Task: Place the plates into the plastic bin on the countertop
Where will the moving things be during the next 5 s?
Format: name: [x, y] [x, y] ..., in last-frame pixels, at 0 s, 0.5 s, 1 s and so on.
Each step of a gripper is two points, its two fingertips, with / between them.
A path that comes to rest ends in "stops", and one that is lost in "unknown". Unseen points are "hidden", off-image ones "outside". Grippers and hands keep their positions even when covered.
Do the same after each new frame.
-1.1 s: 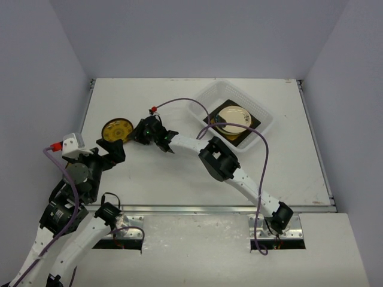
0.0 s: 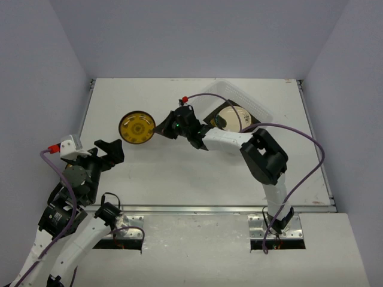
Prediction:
yellow patterned plate: [137, 127] [191, 111] [249, 110] [239, 117] [233, 120] stops
robot's left gripper: [97, 147]/[119, 140] [98, 146]/[121, 140] [100, 146]/[123, 139] [100, 146]/[123, 139] [100, 146]/[122, 139] [100, 146]/[123, 139] [118, 148]/[139, 138] [84, 166]/[96, 149] [86, 164]/[96, 150] [86, 164]/[93, 151] [87, 161]/[88, 160]
robot's right gripper: [155, 129]/[155, 129] [214, 105]/[214, 105] [263, 115]/[263, 115] [255, 122]/[255, 122] [248, 120]/[248, 120] [244, 113]/[256, 120] [220, 113]/[236, 115] [219, 149]/[233, 149] stops

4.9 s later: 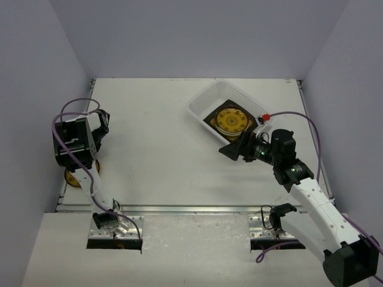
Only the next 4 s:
yellow patterned plate: [82, 173] [88, 176] [118, 152] [158, 116] [196, 94] [229, 111] [231, 118] stops
robot's left gripper: [88, 160]/[88, 159] [94, 163]/[94, 162] [128, 139]/[128, 139] [163, 103]/[163, 103] [216, 92]/[216, 92] [245, 115]/[245, 115] [244, 113]/[250, 121] [222, 95]/[240, 106] [92, 106]/[115, 93]
robot's right gripper: [221, 149]/[232, 150] [221, 149]/[233, 149] [223, 146]/[237, 146] [239, 139]/[256, 141] [265, 133]/[286, 137] [294, 139]/[317, 146] [296, 142]/[320, 148] [287, 135]/[312, 140] [267, 136]/[292, 135]

